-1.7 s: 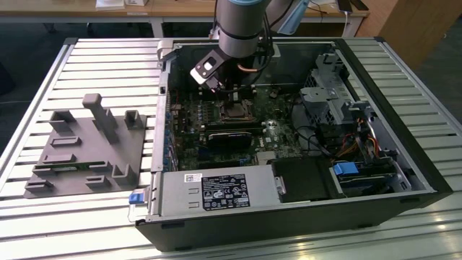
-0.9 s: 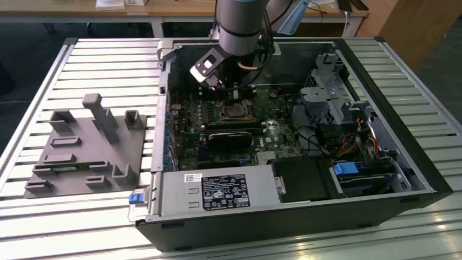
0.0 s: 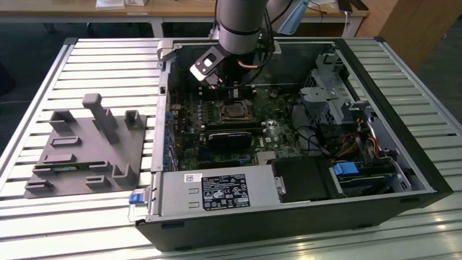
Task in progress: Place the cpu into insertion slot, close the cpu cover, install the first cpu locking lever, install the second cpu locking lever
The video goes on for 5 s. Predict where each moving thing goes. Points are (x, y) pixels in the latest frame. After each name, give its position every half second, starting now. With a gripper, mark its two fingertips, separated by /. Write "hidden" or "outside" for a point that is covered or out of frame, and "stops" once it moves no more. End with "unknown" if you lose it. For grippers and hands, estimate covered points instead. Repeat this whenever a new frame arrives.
gripper: (229, 108)/(229, 108) (229, 107)/(229, 107) (229, 104)/(229, 104) (229, 99)/(229, 99) stops

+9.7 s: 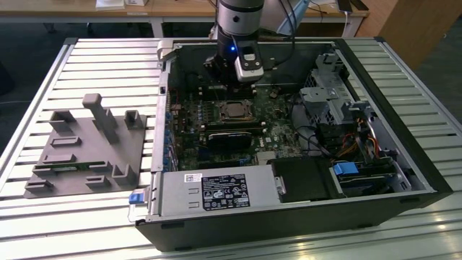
gripper: (230, 102)/(230, 102) (230, 102)/(230, 102) (228, 103)/(228, 103) (224, 103)/(224, 103) (218, 103)/(218, 103) (217, 103)/(217, 103) (216, 103)/(216, 102) (214, 101)/(214, 101) (213, 100)/(213, 100) (212, 98)/(211, 98) (210, 96)/(210, 96)

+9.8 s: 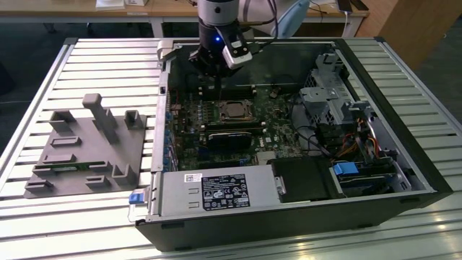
gripper: (218, 92)/(218, 92) (220, 92)/(220, 92) (223, 92)/(222, 92) (224, 92)/(224, 92) (226, 92)/(225, 92) (227, 93)/(227, 93) (229, 93)/(228, 93) stops

